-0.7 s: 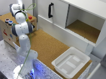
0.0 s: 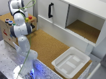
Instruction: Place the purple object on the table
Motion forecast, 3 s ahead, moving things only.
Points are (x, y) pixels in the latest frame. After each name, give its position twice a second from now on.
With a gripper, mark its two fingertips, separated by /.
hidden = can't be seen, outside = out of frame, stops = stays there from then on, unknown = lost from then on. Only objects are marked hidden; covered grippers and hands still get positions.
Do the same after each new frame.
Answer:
small purple block: hidden (31, 29) (36, 37) (39, 42) (41, 43) stops
gripper: (24, 20)/(23, 19) (32, 26)/(31, 25) (38, 35)/(36, 34) (40, 40)/(39, 39) (42, 40)/(40, 39) (43, 40)/(39, 38) (43, 40)/(39, 37)

